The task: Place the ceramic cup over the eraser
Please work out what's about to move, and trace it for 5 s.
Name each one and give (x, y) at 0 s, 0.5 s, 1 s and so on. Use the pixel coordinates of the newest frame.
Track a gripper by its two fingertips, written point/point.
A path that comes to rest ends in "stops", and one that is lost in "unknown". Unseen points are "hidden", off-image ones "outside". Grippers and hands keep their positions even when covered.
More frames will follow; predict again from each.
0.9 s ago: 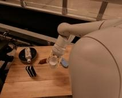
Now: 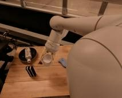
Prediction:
white ceramic cup: (47, 60) (43, 60) (40, 62) (34, 62) (29, 62) (26, 64) (27, 65) (26, 63) (29, 62) (32, 64) (32, 67)
robot's right gripper: (47, 64)/(49, 64) (44, 65)/(45, 65) (41, 66)/(42, 66) (39, 67)/(40, 67) (29, 66)/(30, 67) (26, 67)/(28, 67) (27, 70)/(28, 70) (26, 67)/(28, 67) (29, 66)/(30, 66) (32, 67)/(34, 67) (28, 69)/(38, 72)

